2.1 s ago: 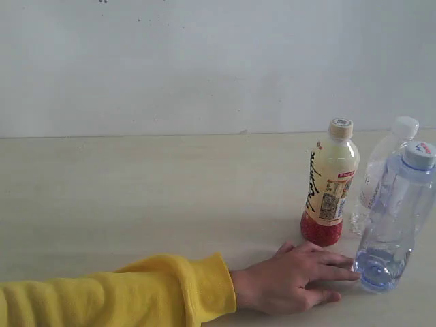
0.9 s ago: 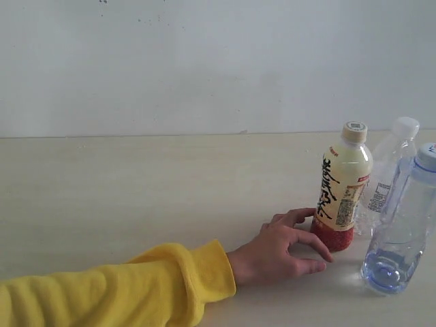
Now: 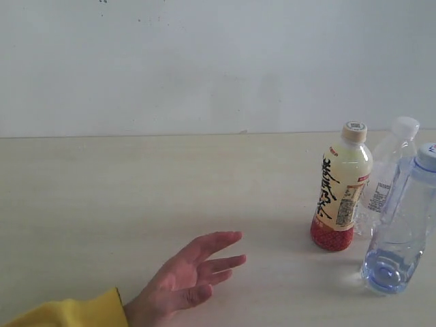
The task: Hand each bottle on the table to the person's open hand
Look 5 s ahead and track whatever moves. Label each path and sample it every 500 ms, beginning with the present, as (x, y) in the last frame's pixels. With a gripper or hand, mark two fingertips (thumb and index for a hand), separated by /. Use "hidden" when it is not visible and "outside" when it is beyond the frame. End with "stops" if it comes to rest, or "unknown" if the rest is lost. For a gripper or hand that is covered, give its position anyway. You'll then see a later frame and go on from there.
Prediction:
blue-tinted clear bottle: (406, 219) (406, 219) (406, 219) (406, 219) (406, 219) (421, 219) (355, 213) (267, 205) (202, 197) hidden hidden
person's hand with yellow sleeve: (209, 290)/(240, 235) (204, 244)/(244, 202) (208, 215)/(259, 192) (204, 201)/(260, 190) (203, 191)/(255, 186) (205, 192)/(251, 182) (214, 208)/(249, 185) (225, 227)/(247, 190) (216, 232)/(223, 191) outside outside
robot's right gripper: outside outside outside (410, 139)/outside (416, 147)/outside outside (359, 153)/(388, 144) (218, 113)/(245, 105) (189, 100)/(239, 82) (337, 67)/(396, 47) (342, 135)/(401, 119)

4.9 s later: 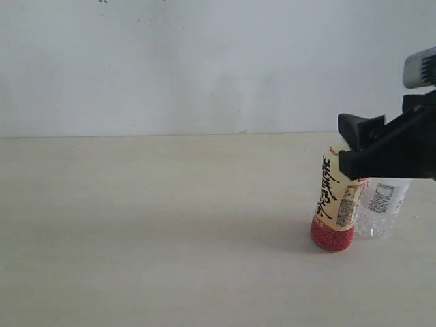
cream and red milk tea bottle: (343, 187) (343, 187) (343, 187) (342, 187) (341, 187) (278, 183) (229, 174) hidden hidden hidden hidden
person's hand with yellow sleeve: outside outside (258, 223)/(254, 153) (259, 235)/(255, 160) (260, 236)/(254, 161) (256, 228)/(249, 153) (251, 213)/(253, 173) outside outside outside (94, 243)/(119, 176)
robot's right gripper: (349, 119)/(412, 102) (329, 141)/(384, 128) (340, 136)/(395, 128) (327, 130)/(377, 122) (339, 133)/(366, 128) (271, 120)/(298, 110) (209, 97)/(239, 87) (321, 48)/(393, 29) (426, 102)/outside (402, 131)/outside (393, 136)/outside

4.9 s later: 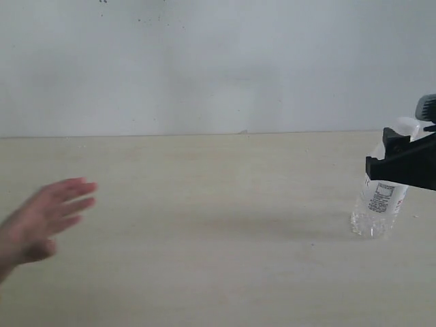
clear bottle with white label: (386, 179) (386, 179) (389, 171) (345, 161) (251, 156) (205, 190) hidden hidden hidden hidden hidden
person's hand with yellow sleeve: (53, 249)/(84, 181) (258, 216)/(255, 157) (268, 226)/(264, 153) (274, 226)/(260, 143) (267, 198)/(240, 148) (218, 228)/(201, 178) outside outside outside outside outside
robot's right gripper: (394, 136)/outside (403, 130)/outside (393, 132)/outside (357, 99)/(383, 96) (241, 100)/(266, 92) (249, 86)/(296, 77) outside outside outside outside outside

